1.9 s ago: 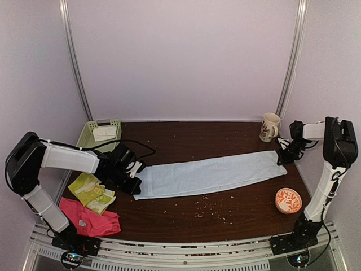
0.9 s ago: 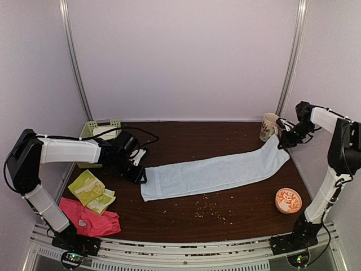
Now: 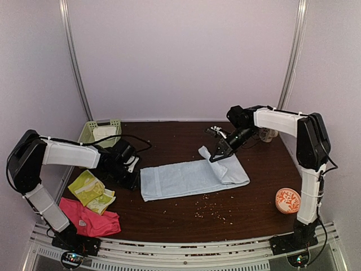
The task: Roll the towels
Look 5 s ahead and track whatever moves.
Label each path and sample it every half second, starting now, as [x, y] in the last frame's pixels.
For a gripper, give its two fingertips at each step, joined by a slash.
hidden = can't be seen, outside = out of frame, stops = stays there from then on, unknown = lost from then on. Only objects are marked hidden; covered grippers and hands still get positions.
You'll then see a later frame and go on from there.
light blue towel: [199, 176] [190, 177] [184, 177] [182, 178] [179, 178] [177, 178] [174, 179] stops
robot's left gripper: [133, 186]/[139, 187] [133, 187]/[139, 188] [135, 186]/[141, 187] [135, 187]/[140, 188] [135, 187]/[140, 188] [134, 188]/[140, 188] [135, 188]/[140, 188] [133, 189]/[139, 189] [127, 168]/[133, 168] [145, 171]/[148, 172] [142, 174]/[147, 175]
robot's right gripper: [211, 161]/[211, 161] [181, 167]/[182, 167] [166, 167]/[167, 167] [155, 172]/[155, 172] [149, 177]/[150, 178] [148, 180]/[149, 180] [143, 175]/[144, 175] [141, 179]/[144, 179] [144, 173]/[149, 173] [187, 149]/[191, 147] [208, 163]/[213, 160]

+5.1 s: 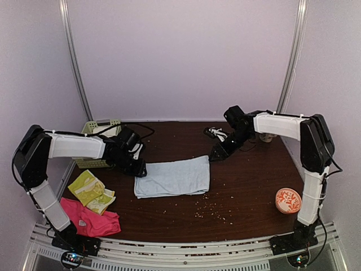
light blue towel: [173, 178] [176, 178] [179, 178] [182, 170] [188, 113] [228, 144] [195, 180] [192, 183] [192, 183] [195, 180] [198, 178]
robot's left gripper: [138, 173]/[146, 174] [133, 178]/[143, 178] [142, 181]/[147, 180] [158, 156]/[158, 156] [200, 82]/[201, 82] [222, 113]/[222, 113] [158, 167]/[161, 167] [161, 165]/[164, 165] [160, 188]/[160, 188] [177, 154]/[177, 154] [175, 147]/[178, 149]
robot's right gripper: [210, 161]/[214, 158] [207, 152]/[212, 149] [208, 159]/[213, 156] [216, 154]/[221, 151] [244, 129]/[250, 128] [265, 123]/[271, 124] [258, 125]/[263, 125] [225, 163]/[228, 159] [227, 176]/[229, 174] [223, 199]/[224, 196] [225, 160]/[227, 157]

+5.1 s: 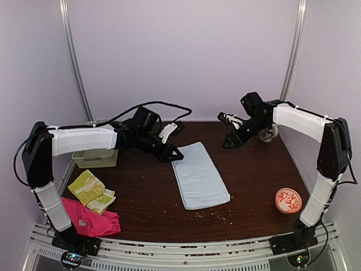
robot's left gripper: [181, 156]/[182, 158] [195, 196]/[195, 196] [192, 203]/[192, 203] [189, 194]/[190, 196] [177, 178]/[181, 188] [183, 182]/[186, 193] [199, 189]/[199, 200] [199, 195]/[199, 199] [201, 199]/[201, 199] [199, 196]/[199, 196] [200, 196]/[200, 196]
robot's right gripper: [223, 147]/[229, 143] [194, 150]/[195, 149] [200, 153]/[201, 153] [199, 149]/[203, 149] [222, 171]/[223, 169] [223, 195]/[224, 195] [223, 195]/[224, 194] [222, 195]/[224, 194] [231, 177]/[234, 174] [229, 195]/[230, 185] [215, 202]/[215, 190]

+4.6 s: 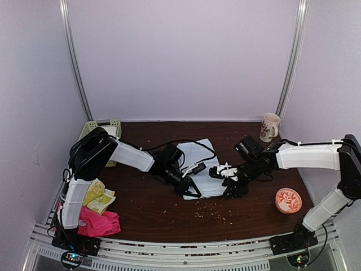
robot's left gripper: [200, 196]/[200, 196] [200, 196]/[200, 196] [187, 194]/[188, 199] [195, 190]/[196, 199] [199, 194]/[200, 199] [199, 199]/[199, 199] [198, 197]/[198, 197] [185, 192]/[187, 197] [205, 197]/[205, 206] [203, 194]/[202, 203] [203, 190]/[203, 198]
robot's right gripper: [223, 197]/[223, 186] [214, 199]/[214, 193] [212, 196]/[212, 195] [213, 197]/[213, 196] [213, 197]/[213, 196] [216, 202]/[216, 201] [216, 200]/[216, 200] [215, 196]/[216, 196] stops

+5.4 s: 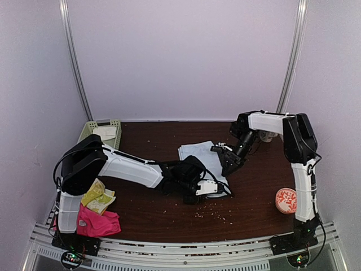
robot's left gripper: [204, 194]/[204, 197] [203, 193]/[203, 194] [200, 194]/[200, 195] [200, 195]/[200, 195] [193, 194]/[194, 196] [173, 188]/[176, 193] [195, 184]/[196, 193] [197, 187]/[197, 197] [197, 188]/[197, 194] [198, 192]/[198, 194] [201, 190]/[201, 192]
robot's right gripper: [224, 175]/[227, 175] [239, 154]/[240, 148] [224, 192]/[224, 182] [211, 200]/[211, 191] [208, 197]/[208, 196] [210, 193]/[210, 193] [210, 192]/[210, 192] [210, 192]/[210, 192] [210, 192]/[211, 192] [221, 157]/[225, 152] [241, 145]/[245, 140]

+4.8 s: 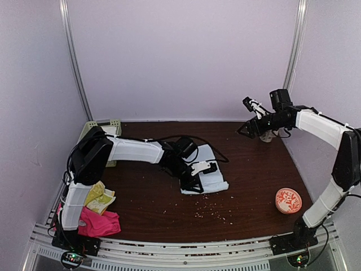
light blue towel: [200, 171] [199, 175] [197, 176] [197, 179] [195, 183] [196, 183] [196, 183] [196, 183] [196, 183] [196, 180] [197, 176]
robot's left gripper: [201, 191]/[201, 192] [200, 195]/[201, 195] [199, 196]/[200, 196] [193, 191]/[195, 192] [174, 163]/[183, 173] [177, 153]/[187, 166] [198, 193]/[198, 205] [196, 197]/[195, 208] [195, 200]/[195, 204] [195, 198]/[195, 201] [199, 194]/[199, 194]
robot's right gripper: [237, 131]/[246, 125] [232, 185]/[233, 175] [212, 199]/[211, 188] [209, 197]/[209, 195] [208, 204]/[207, 203] [206, 202]/[206, 202] [206, 202]/[206, 202] [206, 202]/[206, 202] [206, 201]/[207, 201] [221, 158]/[221, 156] [231, 187]/[229, 183]

